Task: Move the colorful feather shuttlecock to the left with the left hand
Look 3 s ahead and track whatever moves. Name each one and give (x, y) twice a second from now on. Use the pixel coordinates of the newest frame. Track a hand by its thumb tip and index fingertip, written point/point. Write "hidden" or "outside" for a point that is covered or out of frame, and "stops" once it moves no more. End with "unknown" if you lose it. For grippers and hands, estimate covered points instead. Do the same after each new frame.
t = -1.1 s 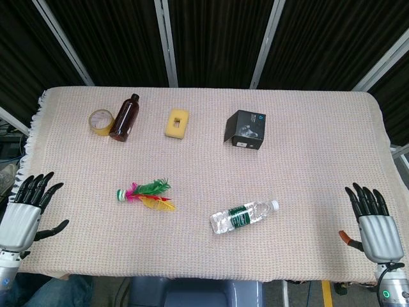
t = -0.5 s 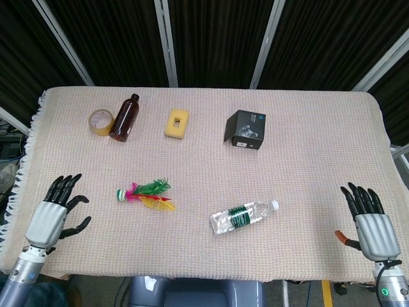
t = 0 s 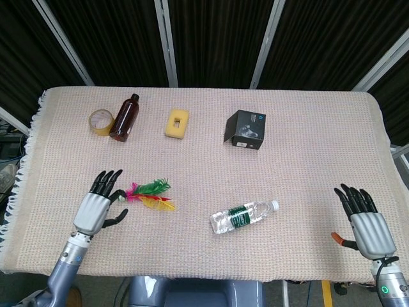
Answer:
colorful feather shuttlecock: (146, 195) (146, 195) (146, 195) (144, 198) (131, 201) (111, 195) (103, 189)
left robot hand: (127, 210)/(125, 196) (155, 209)/(154, 194) (160, 202)/(159, 192) (161, 200)/(160, 195) (142, 198)/(137, 200) (97, 196)/(91, 199) (66, 198)/(61, 196)

